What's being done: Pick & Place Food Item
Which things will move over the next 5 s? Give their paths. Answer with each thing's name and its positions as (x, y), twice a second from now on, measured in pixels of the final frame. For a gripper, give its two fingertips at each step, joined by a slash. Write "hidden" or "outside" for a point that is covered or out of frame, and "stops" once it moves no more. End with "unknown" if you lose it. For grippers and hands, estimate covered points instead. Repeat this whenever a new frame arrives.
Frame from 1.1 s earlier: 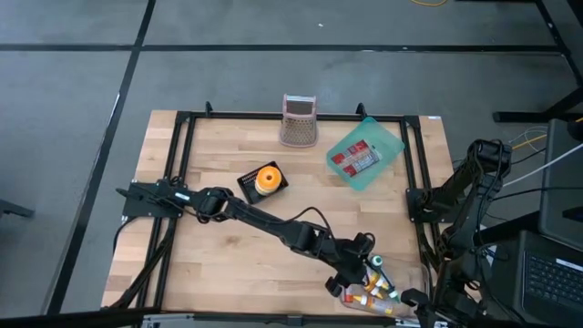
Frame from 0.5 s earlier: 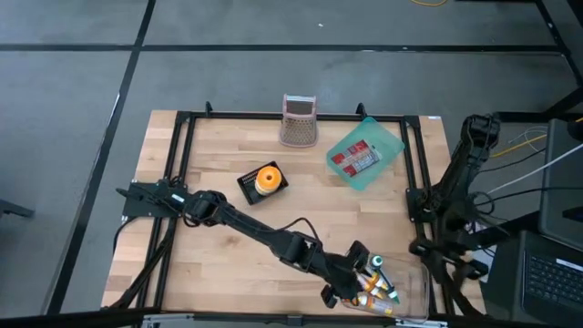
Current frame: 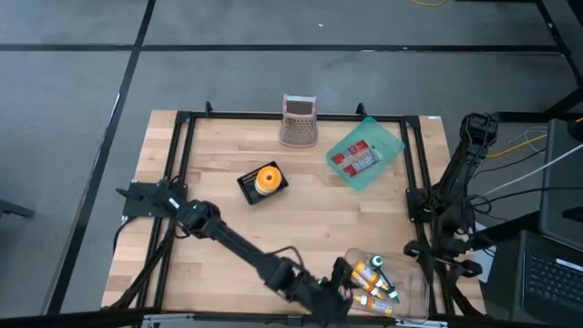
robot's left gripper: (360, 287)/(353, 299) (345, 309)/(339, 323) (328, 315)/(323, 326) (331, 304)/(326, 318) (327, 292)/(324, 306) (288, 270)/(287, 282) (253, 288)/(253, 303) outside (207, 276)/(199, 286) (203, 254)/(195, 262) (205, 255)/(197, 262)
robot's right gripper: (449, 294)/(432, 287) (448, 293)/(430, 285) (458, 286)/(439, 278) (439, 280)/(423, 272) (441, 275)/(425, 268) (444, 276)/(428, 270) (448, 276)/(431, 271) (448, 276)/(432, 271) (450, 276)/(434, 271) (450, 276)/(434, 270) (428, 271)/(413, 262)

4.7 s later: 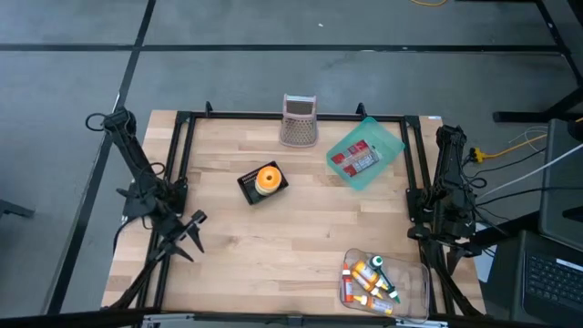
robot's left gripper: (203, 254)/(195, 262) (208, 253)/(201, 261) (215, 245)/(208, 253) (215, 245)/(208, 253) (222, 234)/(216, 242) (228, 189)/(225, 199) (229, 173)/(228, 182) (227, 159)/(229, 167) stops
robot's right gripper: (450, 276)/(434, 270) (421, 272)/(407, 263) (418, 273)/(404, 263) (418, 273)/(404, 263) (420, 272)/(405, 262) (413, 269)/(399, 260) (389, 241)/(378, 227) (378, 226)/(371, 212) stops

